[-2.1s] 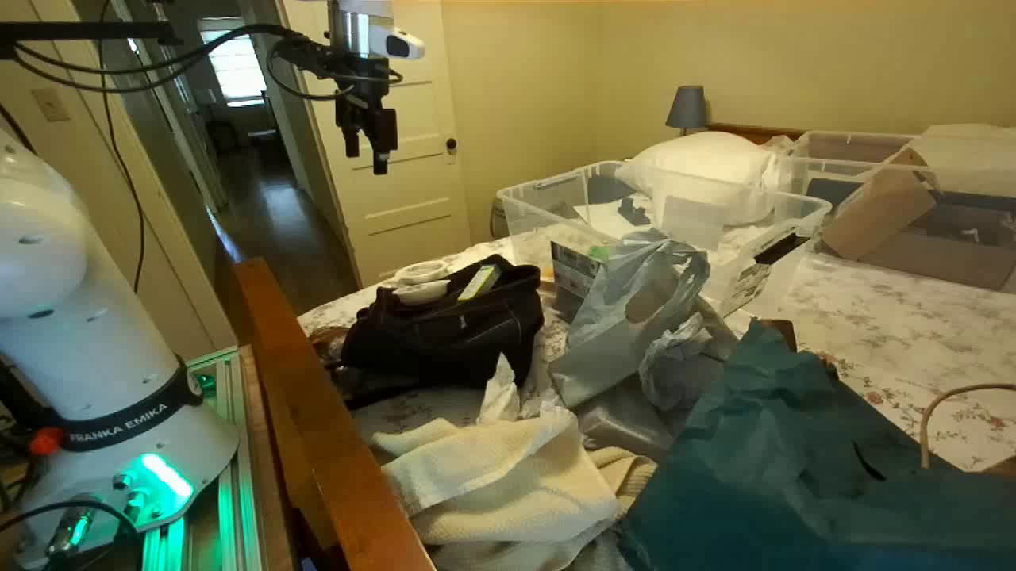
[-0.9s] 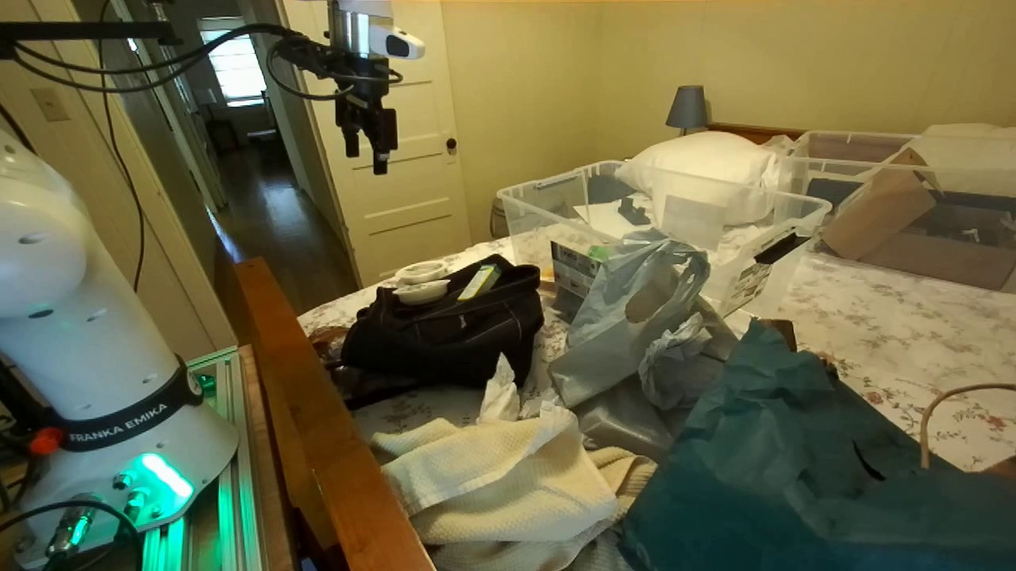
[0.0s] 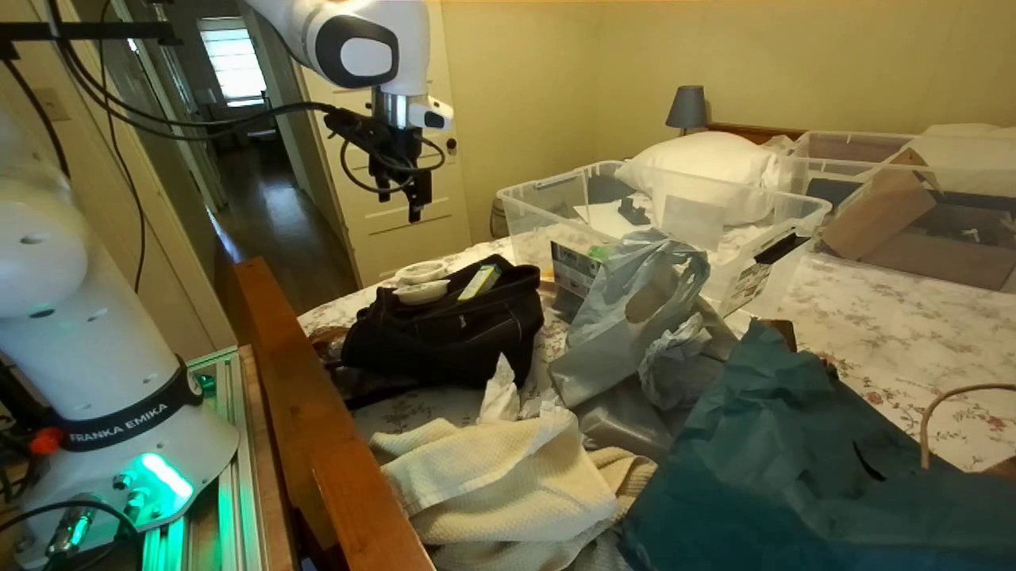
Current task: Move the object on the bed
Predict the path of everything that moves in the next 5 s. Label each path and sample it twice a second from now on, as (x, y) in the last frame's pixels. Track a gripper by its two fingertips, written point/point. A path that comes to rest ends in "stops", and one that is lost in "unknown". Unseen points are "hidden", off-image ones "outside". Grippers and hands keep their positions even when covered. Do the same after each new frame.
gripper: (414, 221)/(387, 203) (420, 255)/(390, 237) (409, 280)/(381, 259) (411, 283)/(383, 262) (416, 302)/(391, 277) (422, 306)/(398, 279) (426, 307)/(403, 280) (428, 308)/(405, 280) (425, 305)/(412, 289) (420, 300)/(413, 290) (420, 298)/(414, 287)

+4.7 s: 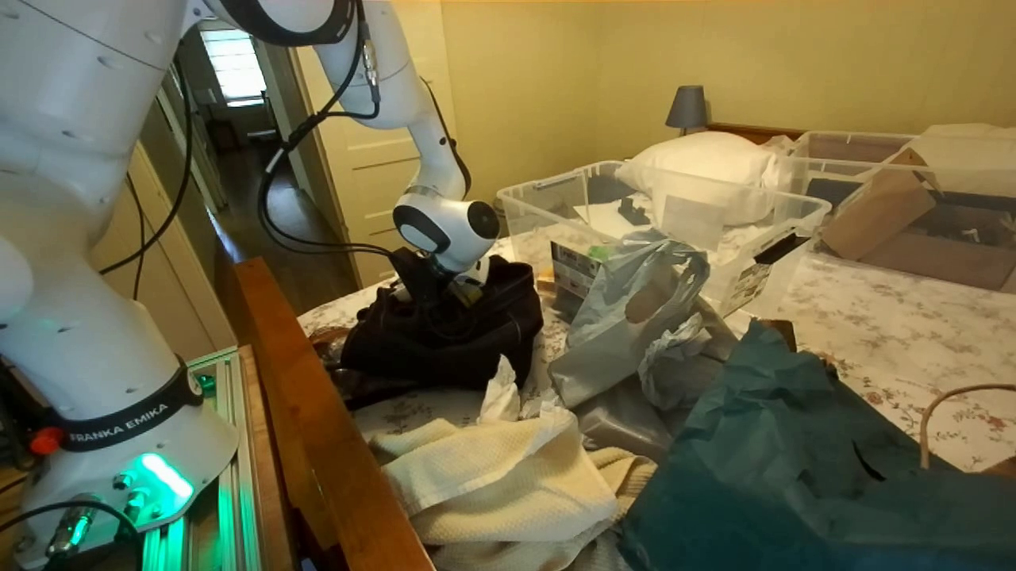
white bowl: (421, 292) hidden hidden hidden hidden hidden hidden hidden hidden (480, 193) (510, 168)
gripper: (420, 299)/(414, 289) (420, 297)/(415, 286) (421, 296)/(417, 284) (425, 292)/(421, 280) (424, 282)/(420, 270) (421, 262)/(414, 251) (428, 236)/(421, 225) (433, 230)/(426, 219) (443, 226)/(436, 214) (471, 210)/(467, 197) (496, 185)/(494, 171)

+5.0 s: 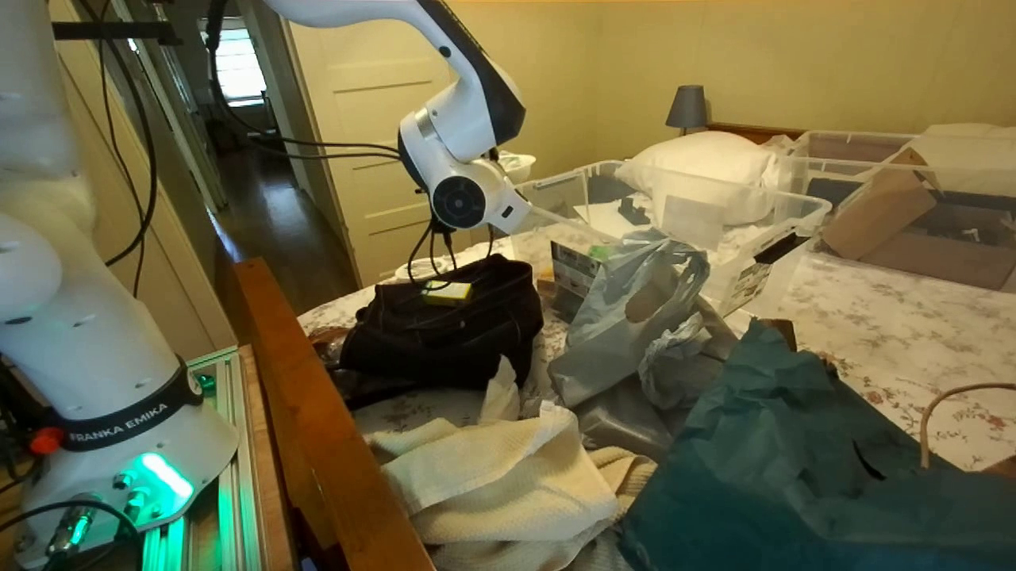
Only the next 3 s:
white bowl: (510, 168) (531, 163) (548, 206) hidden hidden hidden hidden
gripper: (496, 185)/(494, 171) (517, 177)/(516, 162) (533, 183)/(533, 152) (536, 181)/(537, 135) (528, 185)/(527, 140) (491, 195)/(481, 155) (474, 208)/(459, 173)

